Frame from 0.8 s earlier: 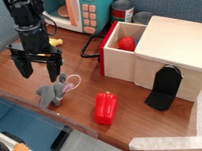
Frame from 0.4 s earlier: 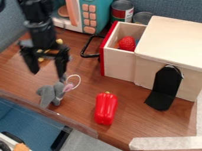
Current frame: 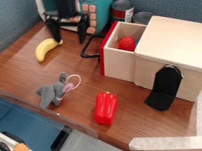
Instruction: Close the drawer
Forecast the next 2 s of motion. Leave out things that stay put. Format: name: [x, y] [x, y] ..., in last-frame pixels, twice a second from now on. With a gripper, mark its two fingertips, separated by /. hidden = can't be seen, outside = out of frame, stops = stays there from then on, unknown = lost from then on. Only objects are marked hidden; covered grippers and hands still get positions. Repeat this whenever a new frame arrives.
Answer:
wooden drawer with red front: [126, 51] [126, 51] [126, 51] [133, 53] [140, 54]
black robot gripper: [59, 42]/[82, 44] [72, 45]/[94, 45] [82, 54]/[98, 53] [90, 56]/[104, 54] [97, 57]/[109, 55]

